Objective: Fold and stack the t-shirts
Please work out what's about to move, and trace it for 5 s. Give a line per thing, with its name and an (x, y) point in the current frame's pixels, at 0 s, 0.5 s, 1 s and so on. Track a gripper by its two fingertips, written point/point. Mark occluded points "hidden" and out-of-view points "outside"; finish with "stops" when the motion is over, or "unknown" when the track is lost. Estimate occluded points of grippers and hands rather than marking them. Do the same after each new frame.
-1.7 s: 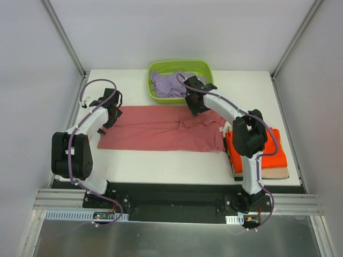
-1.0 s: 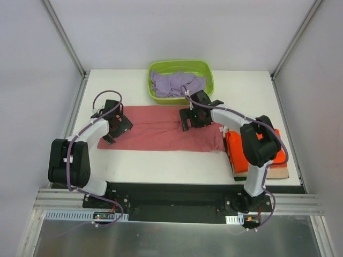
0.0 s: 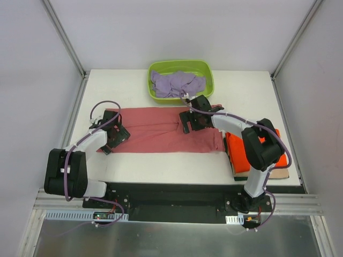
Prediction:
dusty pink t-shirt: (162, 130) (161, 131) (161, 131) (161, 131) (161, 131) (161, 131) (161, 131) (155, 140) (133, 145) (123, 142) (128, 137)
robot's left gripper: (112, 150)/(126, 139) (109, 153)/(123, 141) (105, 160)/(119, 147) (100, 161)/(113, 147) (91, 141)/(105, 129) (91, 137)/(105, 124) (119, 121)/(134, 112) (118, 143)/(133, 133) (113, 156)/(125, 142) (110, 162)/(122, 147) (120, 157)/(132, 143)
robot's right gripper: (185, 131)/(200, 126) (198, 117)/(214, 113) (198, 119)/(215, 117) (192, 137)/(208, 133) (193, 140)/(209, 136) (194, 140)/(210, 136) (194, 133)/(210, 134) (184, 130)/(199, 130) (144, 131)/(158, 127) (121, 119)/(133, 118) (127, 103)/(138, 100)

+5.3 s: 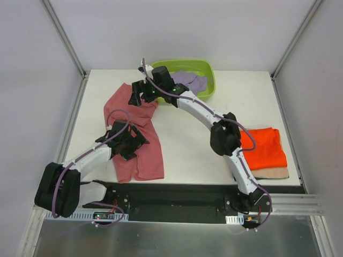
dusty pink t-shirt: (134, 134) (144, 140) (145, 141) (145, 141) (145, 141) (146, 138) (145, 135) stops
robot's left gripper: (137, 155)/(149, 142) (168, 151)/(182, 143) (134, 125)/(150, 117) (136, 99)/(152, 92) (138, 102)/(151, 94) (130, 93)/(142, 84) (125, 88)/(134, 76) (124, 85)/(134, 74) (147, 110)/(165, 108) (146, 173)/(161, 173) (144, 186)/(153, 184)
robot's right gripper: (130, 103)/(141, 98) (178, 111)/(193, 106) (181, 147)/(196, 139) (146, 162)/(159, 151) (151, 164)/(163, 153) (156, 163)/(168, 154) (155, 162)/(168, 155) (161, 153)/(175, 146) (182, 158)/(198, 154) (184, 165)/(198, 163) (185, 168)/(199, 166)

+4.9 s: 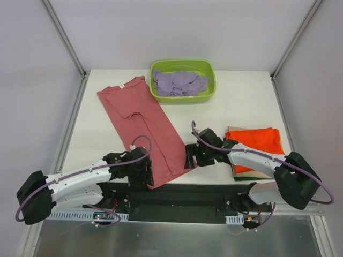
dusty pink t-shirt: (145, 132) (145, 132) (144, 130) (139, 121) (137, 116) (136, 113) (136, 112) (136, 112) (136, 112) (136, 112) (138, 117)
robot's left gripper: (143, 186)/(154, 184) (152, 186)/(152, 186) (153, 183)/(153, 182) (144, 157)/(144, 157) (125, 137)/(125, 137) (119, 125)/(120, 124) (121, 125)/(121, 124) (113, 129)/(124, 117) (123, 125)/(136, 114) (120, 120)/(133, 110) (122, 133)/(136, 122)
robot's right gripper: (185, 168)/(198, 165) (185, 168)/(195, 166) (190, 167)/(190, 167) (170, 143)/(170, 143) (156, 117)/(156, 117) (151, 109)/(151, 109) (148, 105)/(148, 105) (141, 107)/(152, 104) (146, 118)/(159, 112) (150, 129)/(163, 124) (157, 138)/(170, 134)

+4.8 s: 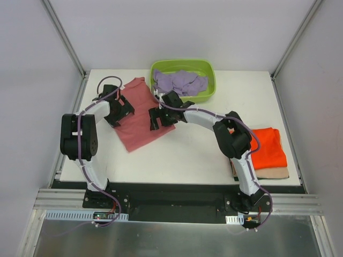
dusty pink t-shirt: (136, 113) (140, 122) (143, 130) (143, 130) (143, 130) (143, 130) (143, 130) (143, 130) (143, 130) (149, 134) (161, 140)
robot's left gripper: (120, 124)/(133, 114) (122, 141)/(138, 132) (127, 159)/(143, 153) (131, 173)/(139, 168) (137, 172)/(141, 170) (139, 172)/(144, 169) (142, 172)/(145, 170) (144, 170)/(144, 170) (143, 170)/(144, 170) (149, 173)/(149, 173) (171, 173)/(171, 173)
robot's right gripper: (151, 130)/(164, 125) (165, 147)/(180, 143) (177, 148)/(192, 143) (180, 152)/(196, 147) (183, 150)/(199, 147) (182, 150)/(198, 147) (181, 149)/(197, 146) (181, 145)/(195, 143) (180, 143)/(186, 143) (189, 145)/(190, 145) (210, 145)/(210, 145)

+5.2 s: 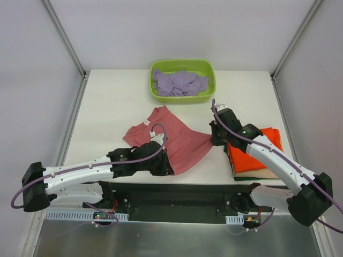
dusty pink t-shirt: (168, 142) (162, 137) (160, 134) (159, 132) (157, 131) (156, 131) (156, 130) (156, 131) (162, 145) (165, 152) (165, 152)
robot's left gripper: (173, 172)/(174, 172) (162, 157)/(163, 157) (147, 148)/(147, 148) (133, 140)/(133, 140) (128, 136)/(129, 135) (120, 141)/(133, 131) (130, 137)/(144, 127) (132, 135)/(146, 125) (133, 147)/(147, 139) (129, 153)/(144, 145) (135, 154)/(142, 150)
robot's right gripper: (212, 140)/(213, 140) (201, 123)/(201, 123) (182, 106)/(182, 106) (170, 103)/(170, 103) (164, 101)/(164, 101) (157, 103)/(166, 99) (158, 118)/(173, 112) (166, 134)/(181, 131) (171, 163)/(188, 158) (181, 143)/(199, 140) (177, 145)/(194, 142)

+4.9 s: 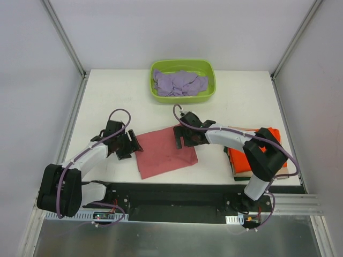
dusty pink t-shirt: (165, 152) (166, 152) (165, 153) (180, 151) (219, 146) (237, 142) (241, 138) (243, 135) (249, 138) (252, 141) (259, 143)
robot's left gripper: (132, 155)/(142, 150) (139, 152)/(142, 151) (139, 152)/(143, 150) (138, 153)/(147, 149) (136, 154)/(148, 149) (134, 155)/(149, 148) (133, 155)/(149, 149) (132, 155)/(148, 149) stops
robot's right gripper: (179, 146)/(195, 143) (177, 146)/(192, 143) (179, 146)/(180, 145) (197, 144)/(197, 144) (230, 137)/(230, 137) (245, 132)/(246, 132) (250, 127)/(251, 127) (256, 123)/(256, 122) (267, 124)/(267, 124) (274, 132)/(274, 132) (287, 139)/(287, 139)

